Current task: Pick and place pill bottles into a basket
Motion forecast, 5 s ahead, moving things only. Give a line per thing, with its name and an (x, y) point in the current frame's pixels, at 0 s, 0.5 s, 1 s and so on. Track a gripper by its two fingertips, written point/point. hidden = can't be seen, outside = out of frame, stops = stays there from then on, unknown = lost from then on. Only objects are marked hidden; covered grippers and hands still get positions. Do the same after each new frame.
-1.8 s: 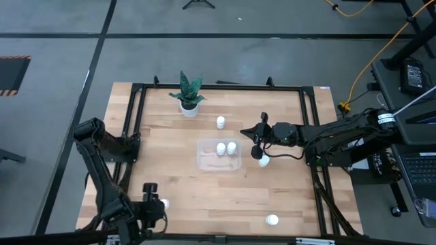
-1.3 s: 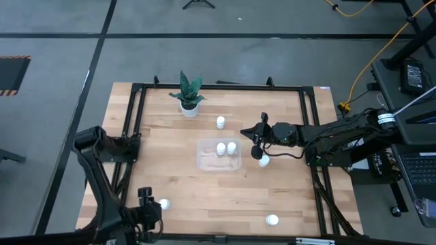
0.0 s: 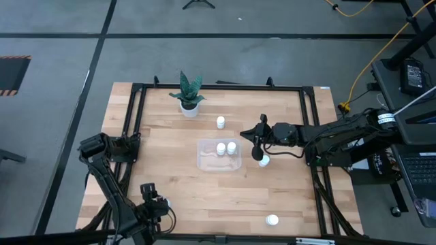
robot's left gripper: (160, 196)/(162, 208) (162, 198)/(163, 210) (163, 197)/(164, 209) (163, 198)/(164, 210) (165, 199)/(165, 211) (162, 199)/(164, 210) (164, 200)/(165, 212) (164, 201)/(165, 210) (164, 202)/(164, 209) (172, 189)/(173, 197) (183, 173)/(183, 181)
robot's right gripper: (240, 135)/(240, 134) (240, 135)/(240, 134) (240, 136)/(240, 135) (240, 136)/(240, 135) (240, 139)/(240, 138) (240, 143)/(240, 141) (240, 143)/(240, 142) stops

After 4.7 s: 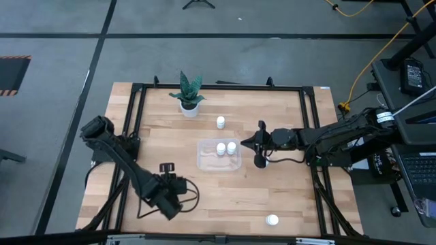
white pill bottle: hidden hidden hidden (201, 152) (206, 144) (211, 148) stops
robot's left gripper: (176, 182)/(177, 190) (187, 166)/(187, 173) (188, 155)/(189, 163) (196, 142)/(196, 150) (205, 136)/(205, 143) (208, 141)/(207, 148) (209, 142)/(208, 149) stops
robot's right gripper: (241, 144)/(241, 143) (241, 146)/(241, 145) (241, 146)/(241, 145) (240, 137)/(240, 136) (241, 130)/(241, 128) (241, 125)/(242, 124) stops

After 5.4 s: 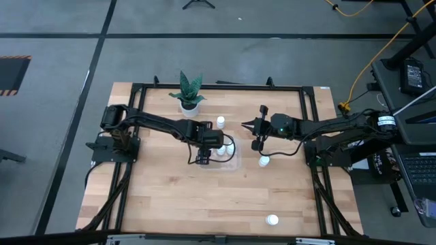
robot's left gripper: (211, 142)/(210, 150) (218, 141)/(217, 151) (216, 134)/(215, 144) (218, 119)/(219, 129) (217, 114)/(218, 124) (219, 106)/(218, 114) (220, 102)/(218, 110) (218, 111)/(217, 119) stops

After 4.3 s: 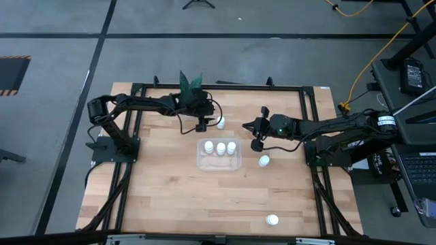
white pill bottle: (221, 122) (221, 122) (221, 122) (221, 122) (221, 122) (221, 122) (221, 122) (221, 122) (217, 120) (214, 125) (209, 146)
robot's left gripper: (215, 111)/(215, 119) (216, 111)/(215, 121) (217, 113)/(217, 122) (217, 112)/(218, 121) (218, 114)/(218, 123) (221, 115)/(221, 124) (221, 115)/(222, 123) (222, 117)/(222, 123) (219, 116)/(219, 122) (217, 117)/(216, 124) (211, 140)/(210, 147)

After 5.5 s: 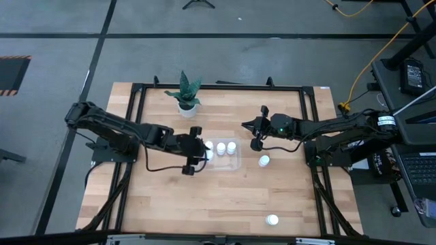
robot's left gripper: (210, 150)/(209, 158) (213, 152)/(212, 159) (214, 151)/(214, 158) (214, 151)/(214, 158) (212, 154)/(212, 160) (212, 154)/(212, 161) (211, 154)/(211, 163) (208, 150)/(207, 159) (194, 147)/(193, 152) (183, 139)/(183, 139) (178, 133)/(178, 133)

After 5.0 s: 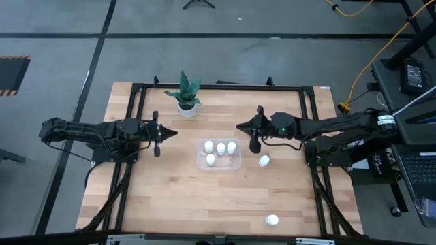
robot's right gripper: (236, 127)/(237, 126) (247, 158)/(247, 158) (270, 161)/(271, 161) (271, 162)/(273, 158) (269, 163)/(274, 151) (267, 165)/(273, 154) (263, 164)/(269, 153) (263, 163)/(268, 152) (264, 161)/(266, 156) (261, 162)/(264, 157) (259, 157)/(261, 151)

